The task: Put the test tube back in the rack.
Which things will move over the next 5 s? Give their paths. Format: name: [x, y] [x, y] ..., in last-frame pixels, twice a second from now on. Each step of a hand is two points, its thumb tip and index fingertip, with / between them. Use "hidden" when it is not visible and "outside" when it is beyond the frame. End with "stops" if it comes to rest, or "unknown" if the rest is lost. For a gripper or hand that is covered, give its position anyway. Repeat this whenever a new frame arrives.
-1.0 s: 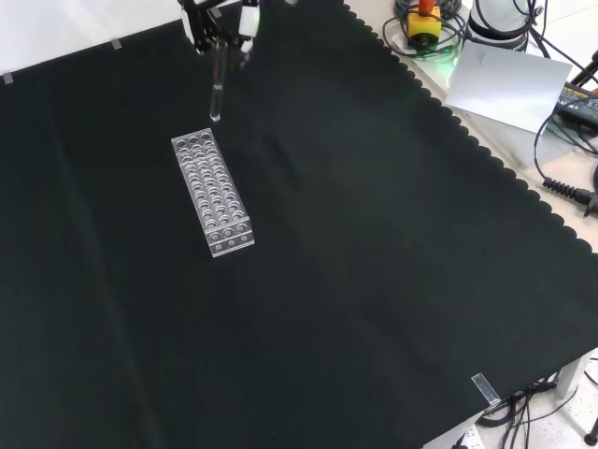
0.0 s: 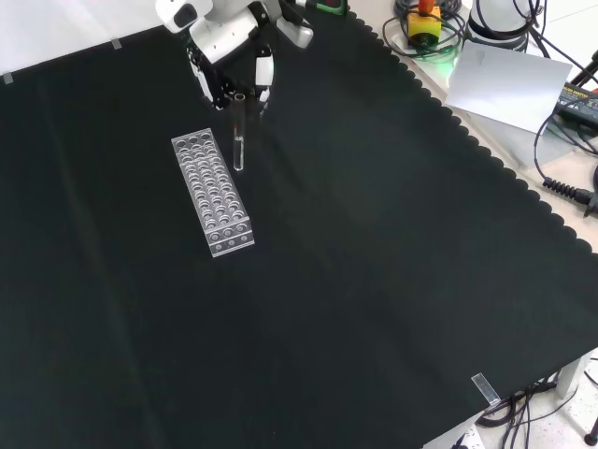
clear glass test tube: [238, 133] [234, 146] [227, 153] [223, 154] [222, 159] [222, 166] [223, 167] [225, 165] [228, 165] [230, 166] [233, 167]
white and black robot hand: [256, 114]/[231, 109] [250, 129]/[225, 124] [244, 138]/[217, 136] [239, 140]/[212, 138] [238, 146]/[211, 145] [237, 153]/[211, 154] [238, 155]/[213, 156] [241, 152]/[215, 153] [243, 152]/[217, 153] stops

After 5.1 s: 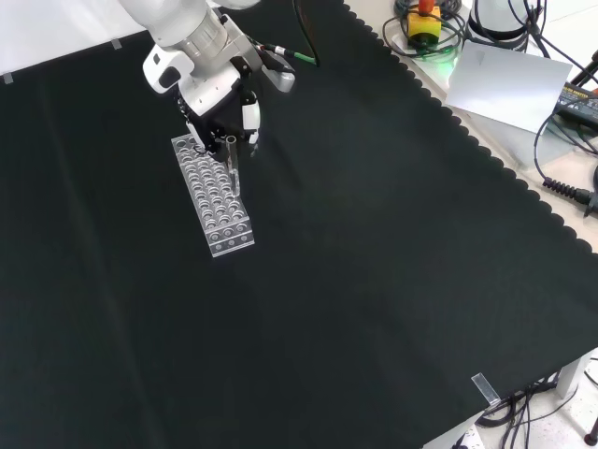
clear glass test tube: [234, 167] [230, 167] [228, 167] [230, 169] [229, 170] [228, 172] [231, 177] [234, 183] [238, 189] stops
white and black robot hand: [248, 153]/[221, 155] [245, 153]/[219, 155] [243, 153]/[217, 155] [243, 156]/[218, 158] [242, 158]/[217, 159] [241, 160]/[216, 161] [244, 167]/[219, 168] [248, 175]/[224, 176] [252, 184]/[227, 186] [252, 185]/[218, 190] [257, 183]/[191, 200]

